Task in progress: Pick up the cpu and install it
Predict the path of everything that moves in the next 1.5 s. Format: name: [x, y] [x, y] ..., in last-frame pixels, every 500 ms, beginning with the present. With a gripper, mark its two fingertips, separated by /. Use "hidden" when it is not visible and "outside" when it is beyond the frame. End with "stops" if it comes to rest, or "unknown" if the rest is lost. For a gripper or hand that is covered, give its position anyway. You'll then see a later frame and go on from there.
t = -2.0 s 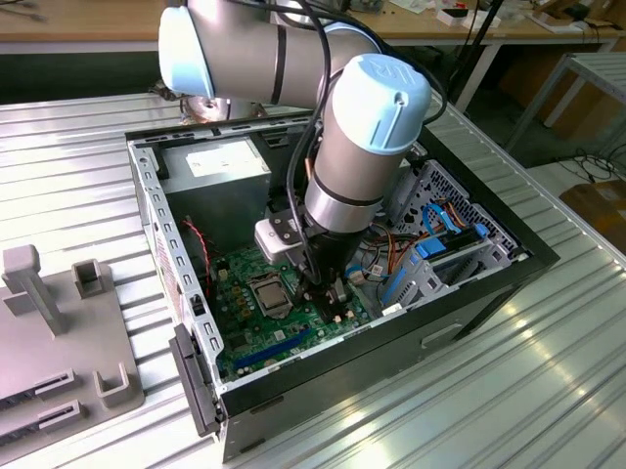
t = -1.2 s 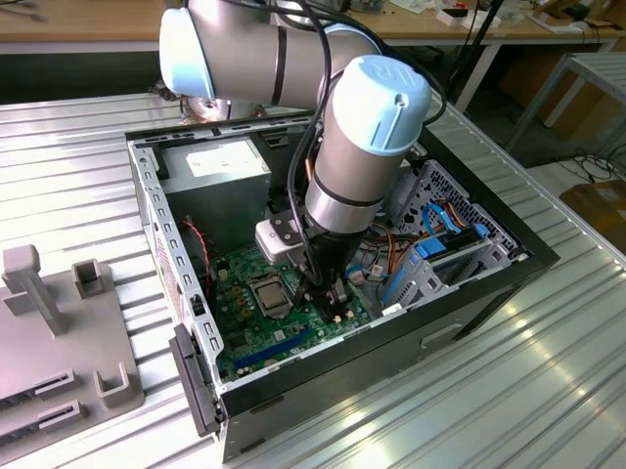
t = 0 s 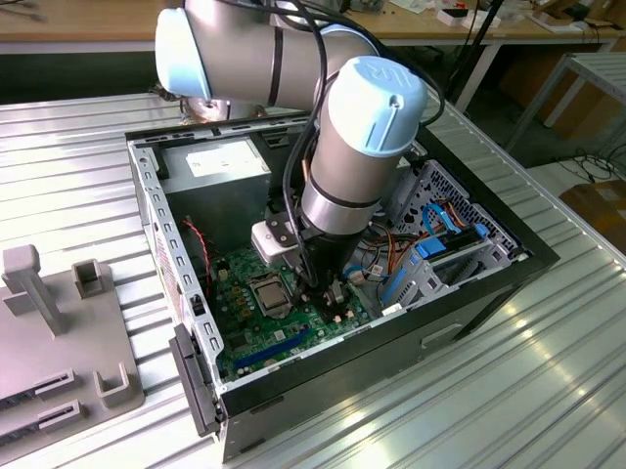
gripper: [300, 302]/[300, 302] [301, 298]/[302, 298] [300, 297]/[300, 297] [289, 295]/[289, 296]

